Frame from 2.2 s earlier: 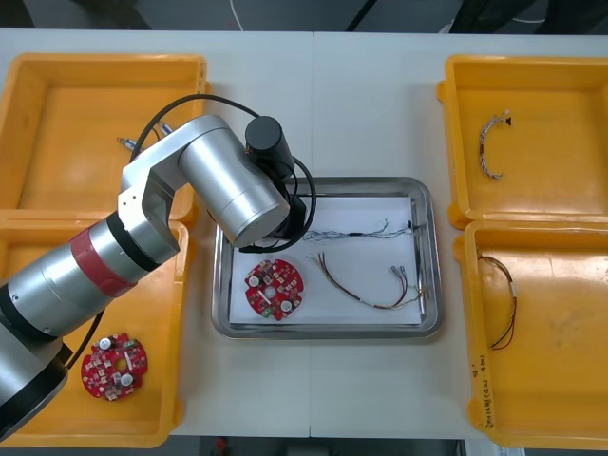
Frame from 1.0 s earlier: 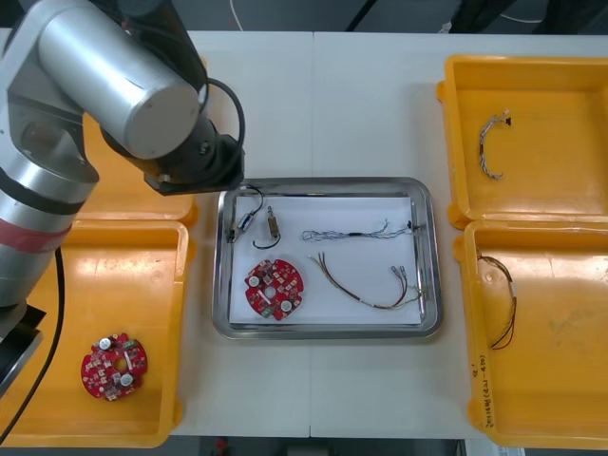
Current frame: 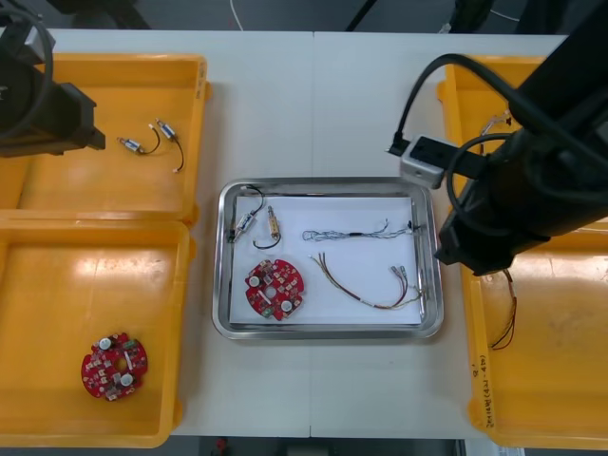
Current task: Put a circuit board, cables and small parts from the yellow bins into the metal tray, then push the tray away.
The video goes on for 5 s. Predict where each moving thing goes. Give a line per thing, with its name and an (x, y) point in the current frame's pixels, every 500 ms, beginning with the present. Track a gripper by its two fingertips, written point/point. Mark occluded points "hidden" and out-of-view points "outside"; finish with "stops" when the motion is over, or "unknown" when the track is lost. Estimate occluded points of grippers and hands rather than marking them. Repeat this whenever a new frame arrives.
metal tray: (327, 257) (327, 257) (327, 257) (327, 257) (327, 257) (327, 257) (327, 257) (324, 256) (323, 229) (322, 203) (324, 177)
robot's left gripper: (100, 146)/(64, 152) (56, 184)/(19, 191) (41, 212)/(3, 219) (38, 229)/outside stops
robot's right gripper: (439, 256)/(456, 225) (367, 277)/(373, 243) (336, 309)/(336, 274) (342, 343)/(337, 309) (330, 345)/(327, 312) (329, 352)/(325, 319) (325, 351)/(323, 322) (322, 339)/(321, 327) (323, 317)/(322, 306) (324, 280)/(323, 272) (324, 243)/(324, 236)

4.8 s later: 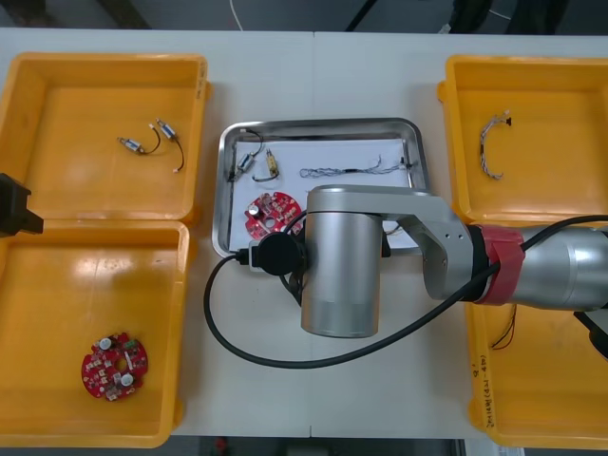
metal tray: (322, 187) (327, 161) (324, 138) (323, 123) (332, 109) (339, 94) (336, 91) (332, 91) stops
robot's right gripper: (322, 257)/(322, 250) (327, 223)/(327, 216) (322, 198)/(323, 191) (320, 185)/(320, 179) (326, 162)/(326, 156) (335, 145)/(335, 139) (328, 147)/(329, 142) (324, 147)/(324, 141) (325, 159)/(326, 131) (318, 174)/(322, 144) (347, 184)/(356, 151)

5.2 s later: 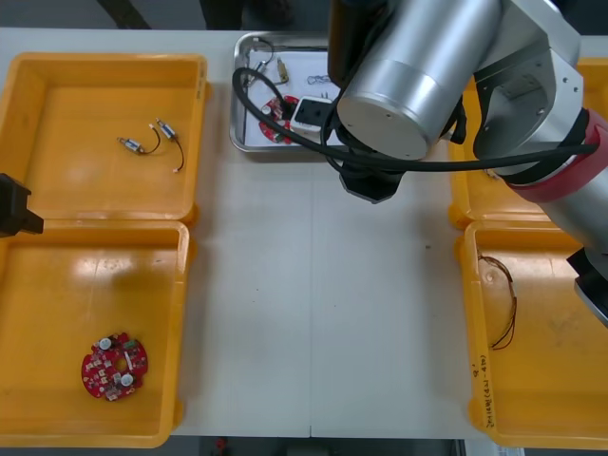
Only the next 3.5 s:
robot's right gripper: (364, 185)/(377, 153) (423, 169)/(451, 148) (541, 178)/(578, 174) (593, 222)/outside (606, 247)/outside (606, 251)/outside (606, 255)/outside (606, 255)/outside

